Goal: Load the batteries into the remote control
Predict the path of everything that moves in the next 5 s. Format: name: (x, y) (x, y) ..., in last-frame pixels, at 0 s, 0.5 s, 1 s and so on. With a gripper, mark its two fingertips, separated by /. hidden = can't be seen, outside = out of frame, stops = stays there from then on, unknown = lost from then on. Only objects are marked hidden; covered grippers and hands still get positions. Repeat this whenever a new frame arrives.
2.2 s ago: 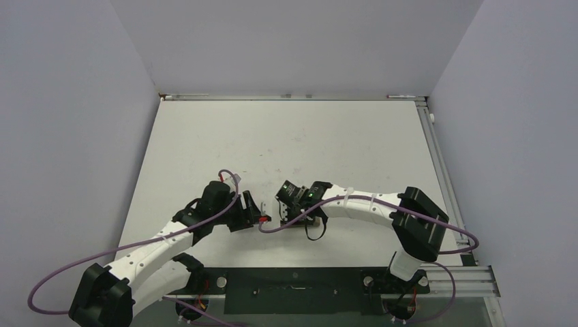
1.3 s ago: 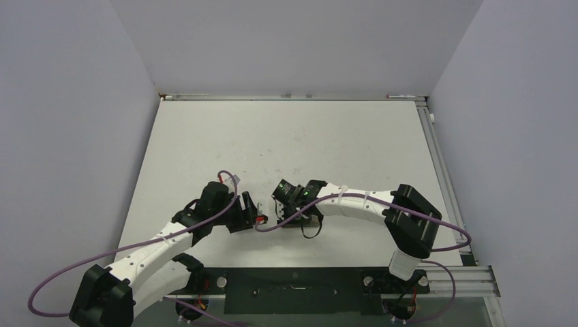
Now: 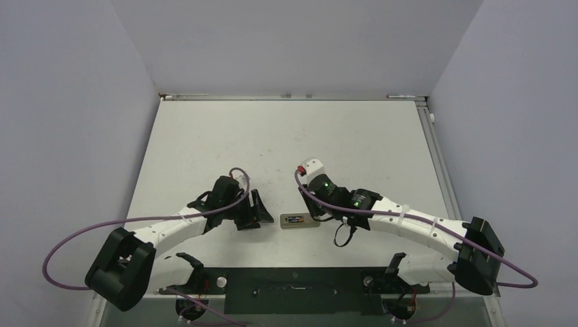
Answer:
robot's left gripper: (260, 225)/(272, 220) (270, 223)/(280, 220) (276, 221)/(284, 219) stops
robot's right gripper: (308, 203)/(316, 197) (306, 206)/(314, 204) (304, 210)/(311, 208) (303, 214)/(310, 213) (301, 218)/(306, 216) (301, 219)/(305, 218) (299, 219)/(302, 219) (294, 221)/(297, 220) (294, 221)/(297, 220) (300, 213)/(310, 210) (325, 204)/(340, 202)

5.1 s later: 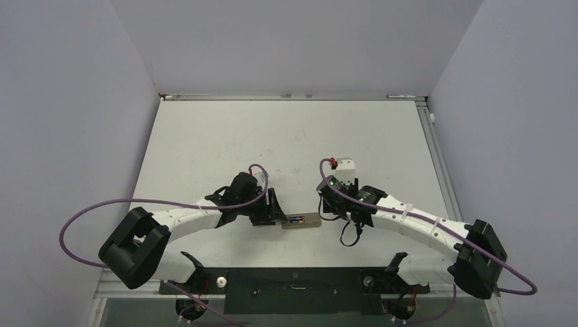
robot's left gripper: (276, 222)/(286, 219) (279, 203)/(286, 202) (287, 204)/(288, 204) (291, 210)/(292, 210) (288, 215)/(289, 215) (285, 224)/(287, 224) (282, 228)/(284, 228) (275, 222)/(282, 222) (266, 214)/(280, 216) stops
robot's right gripper: (329, 203)/(344, 202) (335, 219)/(338, 219) (324, 227)/(327, 227) (317, 228)/(320, 229) (313, 223)/(316, 223) (310, 216)/(313, 216) (309, 213)/(312, 213) (326, 201)/(336, 201) (354, 198)/(369, 202) (372, 204)/(389, 213) (371, 207)/(387, 216)

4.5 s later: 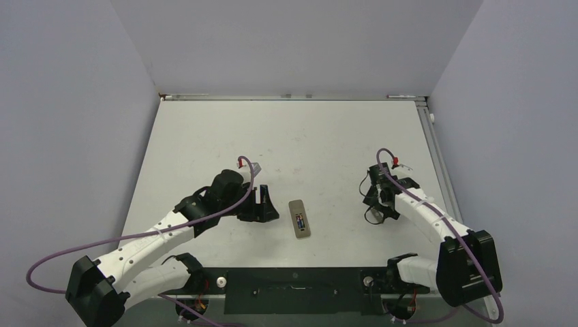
beige battery cover: (377, 215) (377, 215) (377, 215) hidden hidden hidden hidden hidden (340, 206) hidden (290, 223)
robot's left gripper: (262, 213)/(278, 215) (262, 213)/(279, 215) (262, 214)/(279, 215) (262, 214)/(279, 216) (262, 214)/(279, 216) (262, 214)/(279, 216) (262, 215)/(279, 216) (262, 215)/(279, 217) (261, 214)/(277, 215) (266, 220)/(279, 220) (271, 222)/(281, 221)
robot's right gripper: (373, 205)/(390, 213) (371, 208)/(387, 216) (368, 208)/(383, 216) (357, 210)/(371, 217) (356, 215)/(368, 220) (360, 218)/(368, 221) (363, 219)/(366, 220) (358, 218)/(361, 219) (340, 215)/(343, 215) (312, 218)/(315, 216) (297, 231)/(299, 227)

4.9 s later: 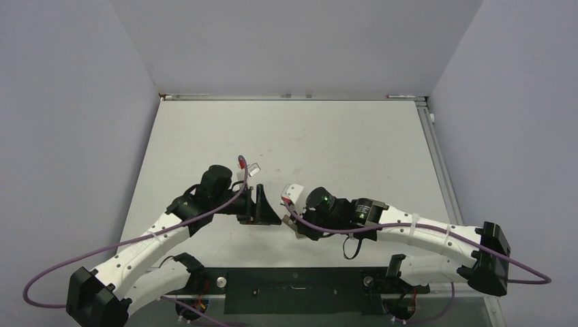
beige battery cover: (290, 223) hidden hidden hidden hidden hidden (278, 221) (280, 221) (279, 222) (278, 223) hidden
robot's right gripper: (298, 230)/(300, 226) (292, 238)/(293, 234) (289, 236)/(290, 232) (288, 236)/(290, 231) (288, 232)/(293, 220) (282, 235)/(286, 222) (280, 235)/(282, 222) (279, 229)/(282, 220) (280, 223)/(281, 219) (284, 224)/(284, 221) (291, 214)/(293, 210)

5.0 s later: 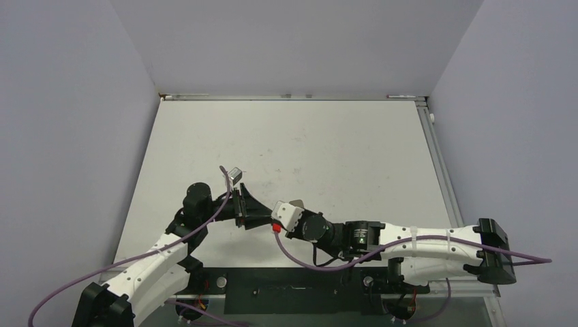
beige battery cover: hidden (294, 206) (290, 225) (288, 238) (288, 239) (287, 239) (288, 239) (286, 231) hidden hidden hidden
robot's left gripper: (273, 219)/(274, 213) (272, 219)/(274, 215) (275, 227)/(279, 228) (279, 236)/(283, 238) (283, 235)/(285, 237) (284, 237)/(284, 237) (285, 236)/(285, 237) (284, 231)/(285, 231) (280, 221)/(280, 221) stops
robot's right gripper: (291, 214)/(292, 211) (294, 211)/(296, 208) (294, 232)/(294, 230) (291, 242)/(291, 240) (288, 240)/(288, 239) (290, 242)/(289, 238) (296, 223)/(302, 216) (297, 214)/(307, 204) (299, 205)/(326, 187) (288, 230)/(304, 209) (283, 234)/(293, 217)

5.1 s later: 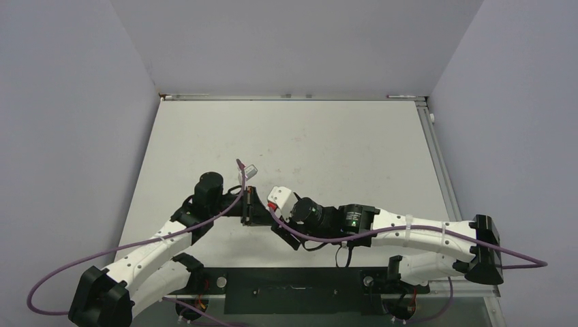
robot's left gripper: (279, 222)/(279, 221) (279, 223)/(279, 223) (279, 225)/(279, 224) (279, 225)/(279, 225) (278, 225)/(279, 225) (277, 227)/(280, 224) (275, 224)/(281, 221) (279, 211)/(287, 208) (299, 197)/(308, 195) (316, 191)/(323, 190) (315, 197)/(320, 196)
robot's right gripper: (282, 235)/(291, 217) (284, 232)/(290, 220) (283, 234)/(289, 221) (283, 235)/(289, 222) (284, 233)/(288, 225) (286, 232)/(290, 225) (293, 231)/(298, 224) (308, 231)/(314, 226) (315, 234)/(321, 229) stops

